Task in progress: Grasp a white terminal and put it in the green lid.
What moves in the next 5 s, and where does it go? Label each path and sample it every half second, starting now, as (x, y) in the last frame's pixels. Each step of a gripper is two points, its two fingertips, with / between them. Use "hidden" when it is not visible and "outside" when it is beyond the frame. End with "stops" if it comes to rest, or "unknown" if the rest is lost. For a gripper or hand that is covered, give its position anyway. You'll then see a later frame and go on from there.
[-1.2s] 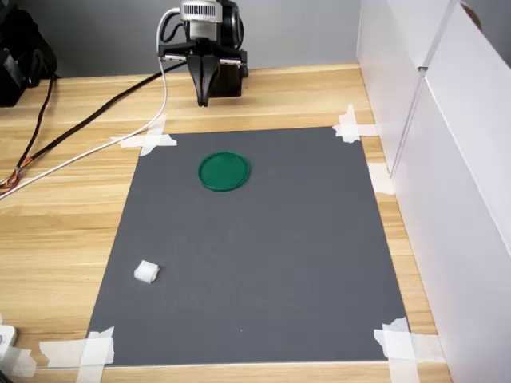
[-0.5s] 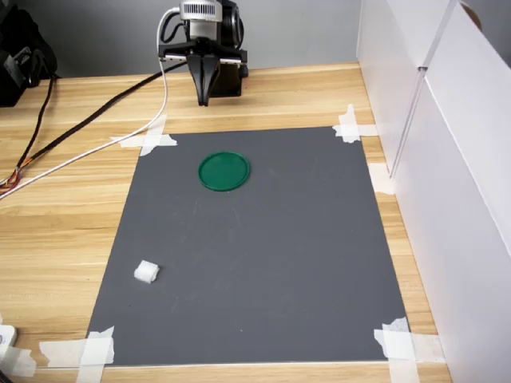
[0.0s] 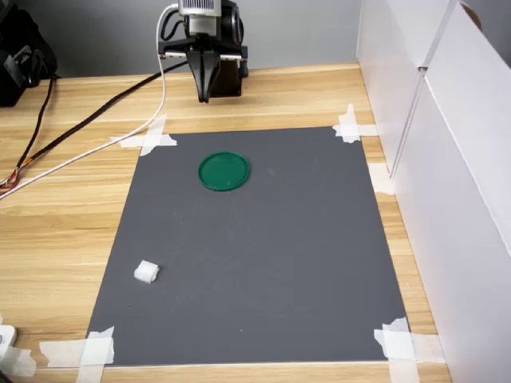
black robot gripper: (201, 101)/(207, 102) (195, 114)/(201, 114) (189, 127)/(196, 126) (163, 159)/(185, 152) (137, 192)/(175, 179) (110, 224)/(165, 205) (106, 227)/(159, 204) (114, 250)/(159, 224) (124, 271)/(162, 244) (131, 283)/(165, 257) (133, 271)/(159, 251)

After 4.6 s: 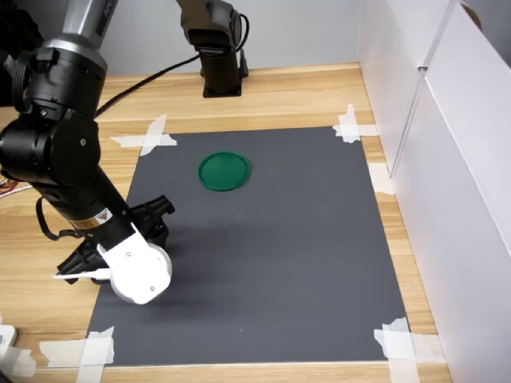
white terminal: hidden hidden (150, 232) (187, 162) (212, 151) (218, 158) (218, 163) (217, 165) stops
black robot gripper: (133, 285)/(165, 259) (133, 268)/(157, 249) (141, 239)/(157, 224) (177, 171)/(192, 155) (204, 159)/(216, 144) (209, 162)/(222, 147) (207, 147)/(220, 135) (205, 118)/(216, 110) (204, 88)/(212, 86) (206, 85)/(213, 84) (209, 99)/(216, 99)

